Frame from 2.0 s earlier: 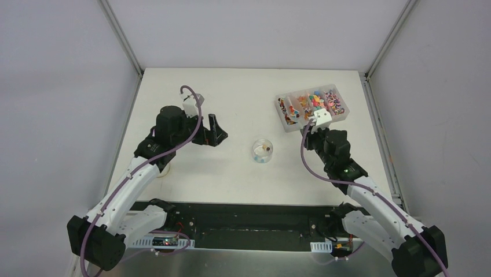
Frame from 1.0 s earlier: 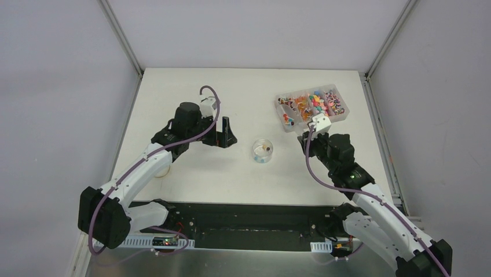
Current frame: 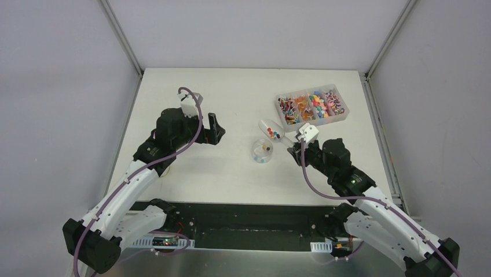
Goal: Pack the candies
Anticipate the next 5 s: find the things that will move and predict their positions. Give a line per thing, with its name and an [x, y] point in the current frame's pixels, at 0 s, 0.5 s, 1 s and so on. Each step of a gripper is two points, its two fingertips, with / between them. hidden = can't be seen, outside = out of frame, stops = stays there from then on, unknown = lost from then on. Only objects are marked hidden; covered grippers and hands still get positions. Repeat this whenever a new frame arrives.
clear plastic scoop: [275, 132] [275, 140] [276, 146] [276, 147] [277, 145] [277, 142] [274, 139] [261, 135] [260, 137] [264, 134] hidden
robot's left gripper: [204, 124]/[225, 129] [204, 125]/[224, 130] [204, 125]/[224, 130] [204, 125]/[224, 130] [203, 124]/[224, 129] [203, 124]/[223, 129] [203, 124]/[223, 129] [225, 122]/[236, 125] [238, 129]/[245, 131] [234, 131]/[245, 134] [209, 120]/[229, 126]
robot's right gripper: [288, 148]/[292, 144] [290, 152]/[293, 148] [291, 156]/[294, 151] [293, 157]/[296, 152] [295, 154]/[298, 149] [294, 154]/[297, 149] [293, 145]/[297, 141] [278, 146]/[282, 142] [277, 145]/[281, 141] [276, 140]/[279, 136] [287, 129]/[293, 126]

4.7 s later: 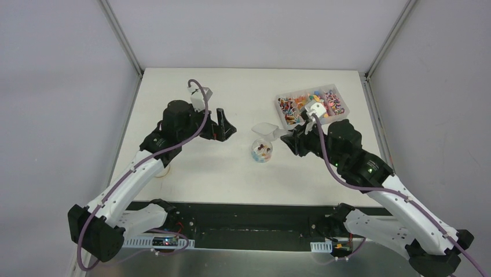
clear plastic scoop: [269, 131] hidden hidden hidden [288, 109] [290, 109] [292, 109] [294, 109] [295, 110] [286, 116] [277, 129]
robot's left gripper: [218, 123]/[236, 128] [206, 128]/[226, 134] [206, 127]/[226, 133] [206, 127]/[226, 133] [206, 127]/[226, 133] [206, 127]/[226, 133] [206, 127]/[226, 134] [206, 127]/[226, 133] [206, 127]/[226, 133] [204, 126]/[225, 132] [202, 125]/[223, 131]
robot's right gripper: [282, 136]/[287, 132] [295, 119]/[300, 116] [296, 112]/[300, 110] [291, 117]/[296, 115] [293, 125]/[297, 124] [294, 127]/[299, 126] [295, 127]/[300, 126] [299, 131]/[304, 129] [302, 127]/[307, 126] [297, 130]/[302, 127] [291, 143]/[295, 139]

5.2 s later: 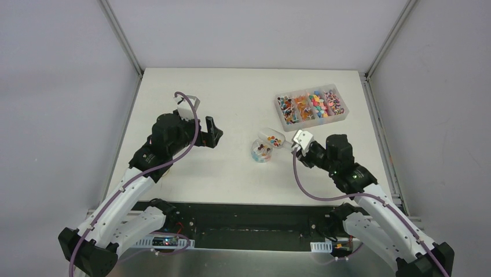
clear plastic scoop: [275, 139] [278, 148] [277, 149] [277, 148] [277, 147] [277, 147] [273, 144] [255, 143] [248, 147] [248, 144] [253, 142]
robot's left gripper: [202, 125]/[222, 131] [201, 125]/[222, 131] [201, 125]/[222, 131] [201, 125]/[222, 131] [201, 125]/[222, 130] [200, 124]/[221, 130] [201, 125]/[221, 130] [220, 132]/[227, 135] [228, 134]/[231, 136] [229, 135]/[233, 137] [218, 130]/[234, 137]
robot's right gripper: [292, 151]/[295, 146] [296, 157]/[298, 152] [296, 158]/[297, 152] [297, 156]/[299, 151] [299, 154]/[301, 148] [301, 153]/[302, 147] [293, 153]/[296, 147] [275, 152]/[278, 148] [267, 155]/[270, 150] [268, 150]/[270, 145] [268, 147]/[270, 142]

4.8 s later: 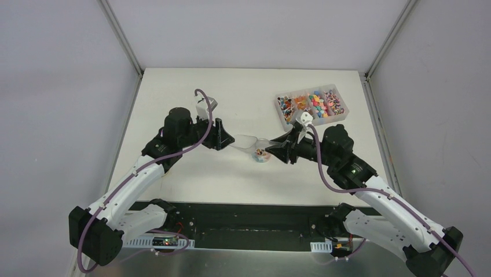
clear plastic scoop: [249, 144] [261, 140] hidden hidden hidden hidden [289, 108] [290, 108] stops
robot's left gripper: [226, 134]/[235, 138] [208, 125]/[227, 131] [206, 125]/[226, 132] [206, 125]/[226, 132] [205, 125]/[225, 131] stops
robot's right gripper: [266, 147]/[268, 143] [278, 139]/[282, 135] [292, 118]/[297, 116] [299, 115]/[303, 113] [293, 116]/[298, 114] [294, 122]/[298, 120] [293, 123]/[298, 121] [294, 125]/[299, 123] [297, 125]/[301, 124] stops

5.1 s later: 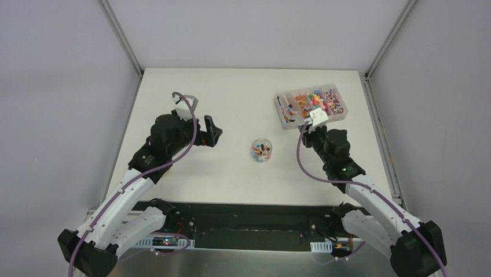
clear plastic scoop: [292, 110] [285, 120] [282, 132] [280, 144] [278, 148] [278, 147] [278, 146] [276, 144] [268, 141] [261, 141] [262, 142]
robot's left gripper: [201, 124]/[222, 129] [196, 122]/[218, 127] [196, 122]/[218, 127] [196, 122]/[218, 127] [196, 122]/[218, 127] [196, 122]/[218, 127] [197, 124]/[219, 129] [206, 128]/[223, 133] [224, 125]/[235, 128] [240, 128]/[246, 130] [244, 130]/[248, 131]
robot's right gripper: [300, 125]/[305, 123] [293, 133]/[296, 129] [294, 148]/[297, 143] [298, 154]/[299, 148] [298, 155]/[300, 150] [299, 155]/[300, 149] [300, 154]/[302, 148] [298, 153]/[300, 148] [283, 152]/[286, 147] [278, 154]/[281, 150] [279, 152]/[282, 148]

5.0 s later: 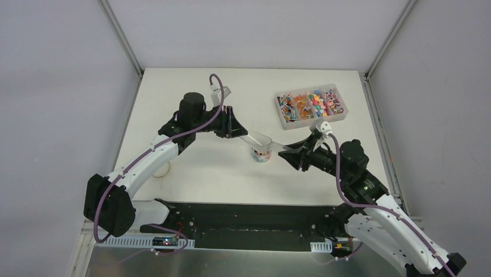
clear plastic scoop: [262, 142] [265, 141] [292, 122] hidden hidden [334, 109] [334, 109] [333, 109] hidden hidden hidden
robot's left gripper: [244, 130]/[248, 131] [235, 125]/[246, 128] [214, 114]/[234, 122] [213, 126]/[231, 134] stops
robot's right gripper: [279, 152]/[282, 148] [282, 150]/[286, 146] [298, 131]/[303, 129] [317, 109]/[323, 107] [329, 99]/[335, 97] [330, 104]/[335, 102] [328, 106]/[333, 104] [326, 105]/[330, 104] [324, 111]/[328, 110] [324, 115]/[329, 113] [325, 118]/[329, 117]

